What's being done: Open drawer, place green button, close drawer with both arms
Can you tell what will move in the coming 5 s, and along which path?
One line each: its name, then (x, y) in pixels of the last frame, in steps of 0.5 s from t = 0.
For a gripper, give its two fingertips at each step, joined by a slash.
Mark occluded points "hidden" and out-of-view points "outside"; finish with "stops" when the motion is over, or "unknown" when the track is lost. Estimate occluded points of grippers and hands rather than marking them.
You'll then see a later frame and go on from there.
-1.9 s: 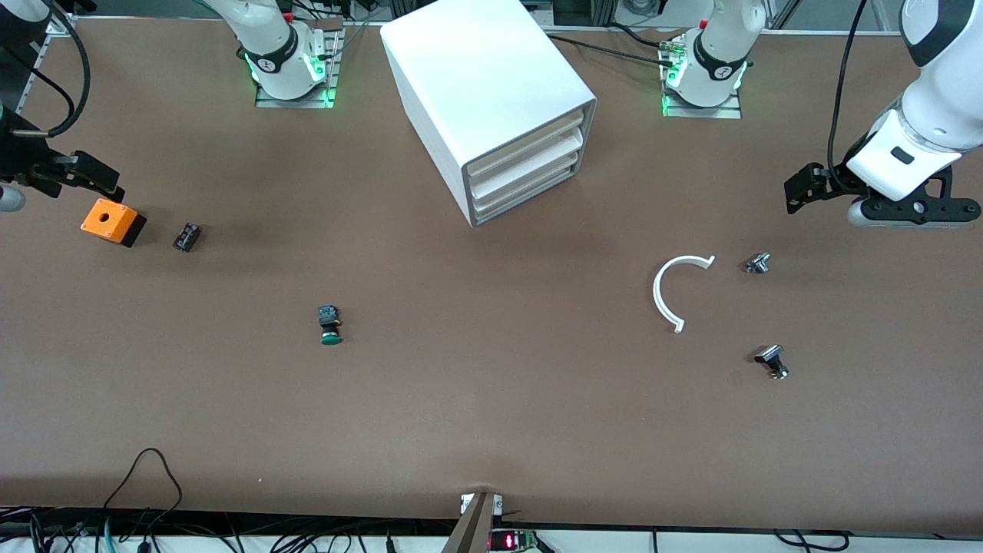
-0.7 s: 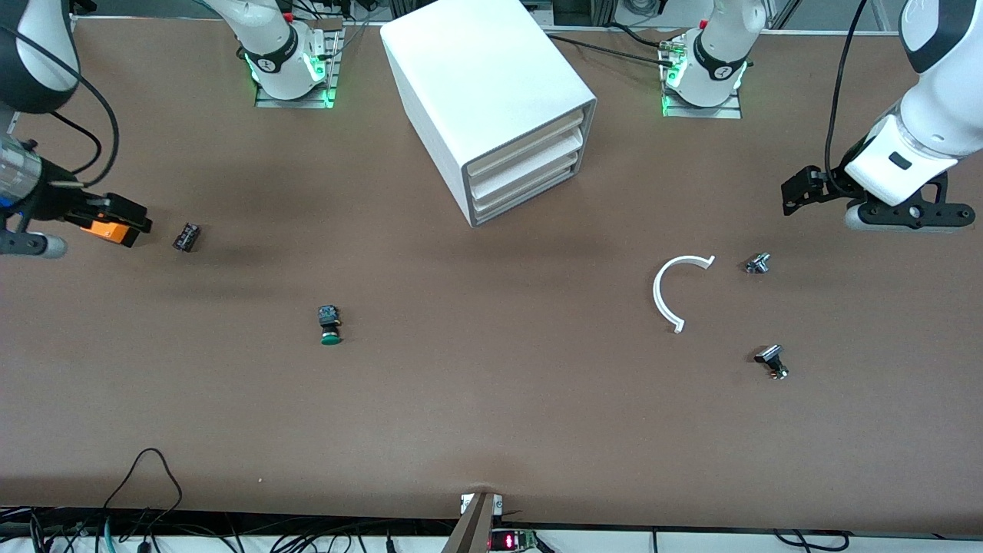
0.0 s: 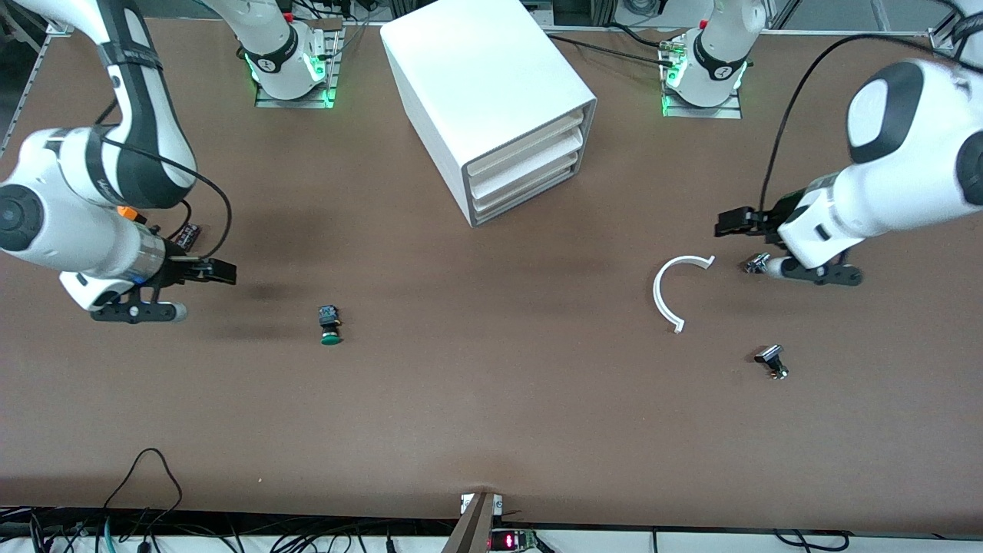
green push button: (330, 324) (330, 324) (330, 324) (330, 324) (330, 324) (336, 334) (428, 319) (524, 264) (531, 233) (542, 211) (541, 218)
white drawer: (501, 151) (501, 151) (507, 158) (514, 166) (521, 174) (548, 214) stops
robot's left gripper: (716, 231)/(763, 238) (603, 225)/(636, 232) (528, 190)/(556, 198) (516, 174)/(531, 178) (547, 215)/(558, 219) (577, 261)/(599, 266) (684, 315)/(715, 320) (798, 227)/(855, 243) (820, 223)/(881, 233) (826, 230)/(885, 232) (825, 229)/(882, 227)
robot's right gripper: (183, 279)/(230, 280) (274, 307)/(317, 302) (300, 318)/(341, 307) (304, 323)/(344, 312) (317, 323)/(337, 317) (322, 333)/(339, 328) (414, 324)/(431, 313) (512, 271)/(521, 254) (522, 244)/(521, 227) (537, 223)/(534, 207) (534, 231)/(531, 215)

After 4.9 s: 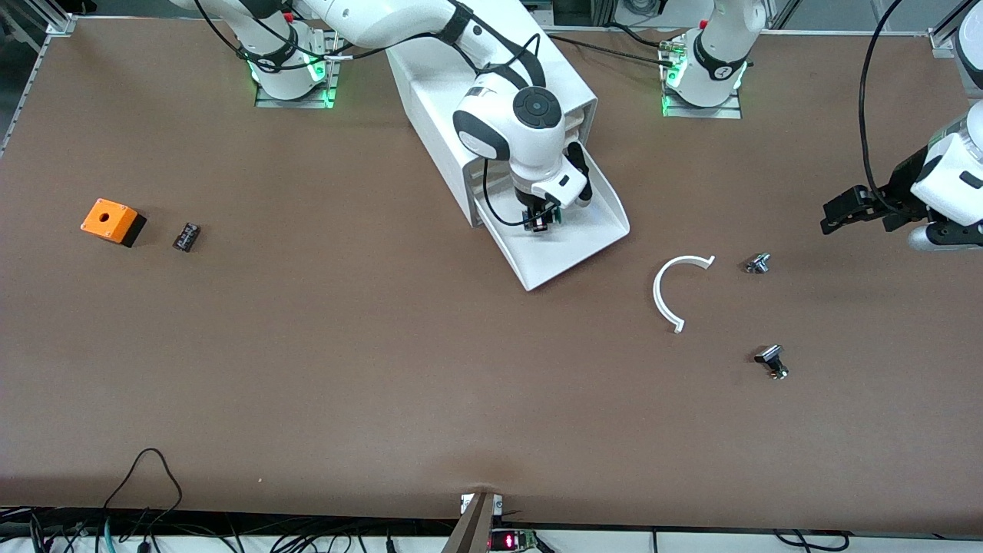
green push button: (541, 218) (541, 218) (541, 218) (541, 218) (538, 216) (536, 215) (529, 205) (513, 178) hidden hidden hidden
white drawer: (548, 214) (548, 214) (548, 214) (548, 213) (545, 211) (543, 209) (535, 199) (514, 168) (501, 151) stops
robot's left gripper: (825, 229)/(883, 227) (820, 228)/(878, 226) (804, 229)/(861, 228) (707, 265)/(755, 258) (612, 300)/(650, 288) (566, 279)/(601, 267) (554, 268)/(588, 254) (522, 227)/(554, 210) (506, 203)/(538, 186) (559, 259)/(589, 237) (720, 255)/(766, 249)
robot's right gripper: (534, 231)/(532, 215) (543, 232)/(551, 199) (450, 286)/(487, 249) (341, 317)/(394, 310) (221, 319)/(268, 334) (111, 268)/(163, 289) (12, 212)/(73, 224) (14, 186)/(76, 197) (28, 171)/(88, 181) (31, 166)/(90, 176) (34, 162)/(93, 171)

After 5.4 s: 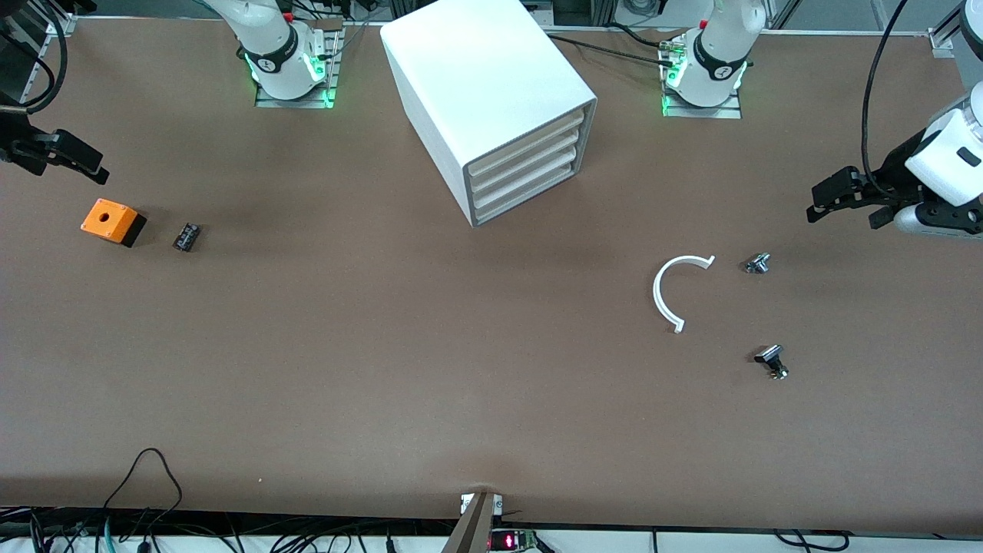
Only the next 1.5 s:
robot's left gripper: (810, 218)/(868, 224) (814, 215)/(875, 222) (818, 218)/(880, 224) (830, 221)/(894, 228)

